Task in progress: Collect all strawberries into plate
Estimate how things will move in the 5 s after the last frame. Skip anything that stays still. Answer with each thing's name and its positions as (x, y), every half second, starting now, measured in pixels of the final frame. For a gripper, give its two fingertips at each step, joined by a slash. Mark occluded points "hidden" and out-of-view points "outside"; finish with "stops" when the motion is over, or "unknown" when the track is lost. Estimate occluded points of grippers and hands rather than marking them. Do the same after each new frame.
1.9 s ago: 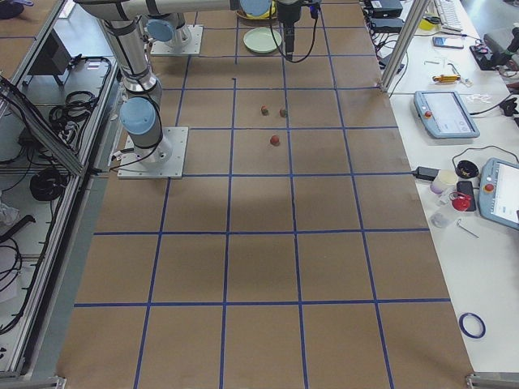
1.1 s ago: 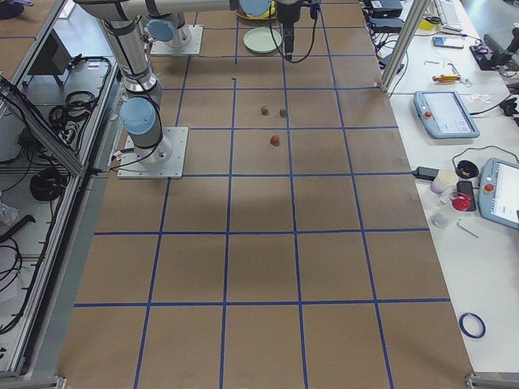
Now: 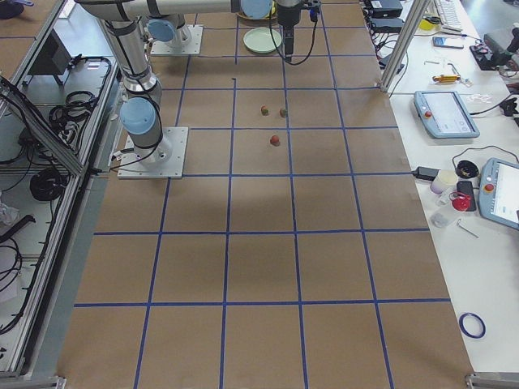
red strawberry: (275, 140) (275, 140) (275, 140) (275, 140) (275, 140) (276, 140) (276, 124) (276, 102) (276, 80) (269, 78) (261, 78)
robot's right gripper: (288, 46)/(289, 61) (287, 60)/(288, 75) (282, 96)/(281, 111) (273, 128)/(274, 144) (271, 132)/(273, 149) (274, 135)/(276, 149) (276, 138)/(277, 144) (284, 113)/(285, 119) (277, 79)/(277, 84) (263, 74)/(263, 79) (260, 74)/(260, 83)

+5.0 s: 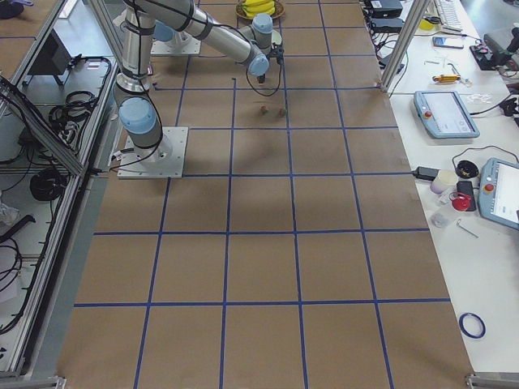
red strawberry: (283, 113) (283, 113) (283, 113) (283, 113) (283, 113) (283, 91) (283, 76) hidden hidden (261, 71) hidden
robot's right gripper: (260, 74)/(260, 83) (269, 75)/(269, 89) (280, 93)/(278, 106) (283, 105)/(279, 118) (282, 111)/(281, 116) (288, 93)/(287, 98) (278, 65)/(278, 70) (265, 63)/(266, 68) (264, 59)/(264, 70) (272, 64)/(271, 78) (270, 96)/(271, 108)

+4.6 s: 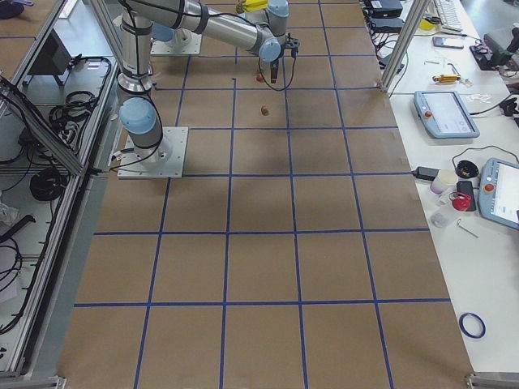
red strawberry: (264, 110) (264, 110) (264, 110) (264, 110) (268, 100) (272, 89) (275, 75) stops
robot's right gripper: (273, 69)/(273, 83) (269, 99)/(270, 112) (263, 107)/(264, 119) (261, 110)/(261, 117) (267, 108)/(267, 112) (270, 88)/(271, 93) (273, 72)/(274, 76) (271, 70)/(272, 75) (271, 62)/(272, 77) (279, 55)/(279, 71) (288, 53)/(289, 71)

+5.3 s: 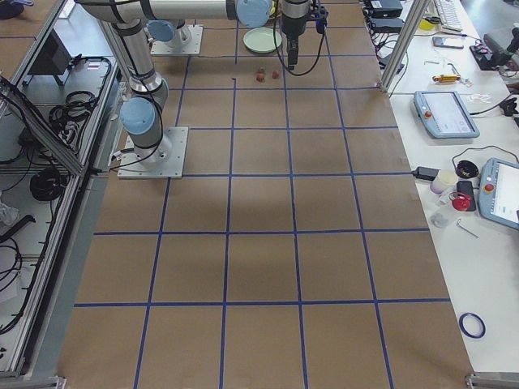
red strawberry: (276, 75) (276, 75) (276, 75) (276, 75) (276, 75) (276, 75) (276, 75) (276, 74) (276, 69) (276, 64) (269, 50)
robot's left gripper: outside outside outside/(271, 0) (276, 10)/(278, 20) (280, 41)/(283, 51) (284, 55)/(287, 65) (281, 64)/(284, 75) (274, 71)/(276, 81) (275, 74)/(275, 79) (275, 66)/(275, 70) (267, 49)/(267, 53)

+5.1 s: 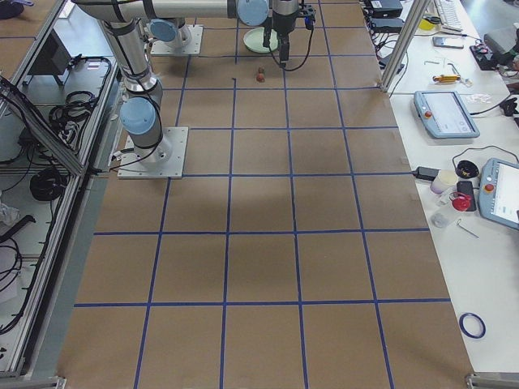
red strawberry: (261, 71) (261, 71) (261, 71) (261, 71) (261, 71) (261, 71) (263, 67) (266, 61) hidden hidden hidden
robot's left gripper: (265, 44)/(265, 49) (261, 37)/(260, 45) (267, 36)/(268, 48) (260, 51)/(271, 60) (256, 63)/(269, 71) (256, 67)/(267, 74) (259, 70)/(264, 73) (263, 59)/(267, 63) (262, 42)/(266, 47) (260, 41)/(266, 49) (261, 52)/(268, 64)

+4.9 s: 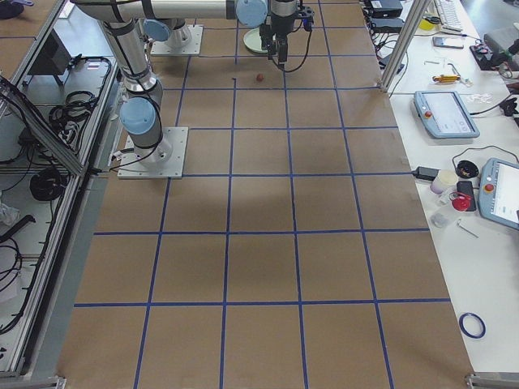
red strawberry: (260, 78) (260, 77) (260, 76) (261, 73) (262, 61) (263, 45) (260, 36) (254, 37) stops
robot's left gripper: (262, 47)/(269, 59) (257, 65)/(261, 76) (255, 73)/(258, 80) (257, 74)/(258, 78) (263, 59)/(264, 63) (262, 41)/(262, 44) (259, 34)/(259, 37) (272, 19)/(272, 30) outside/(283, 10) outside outside

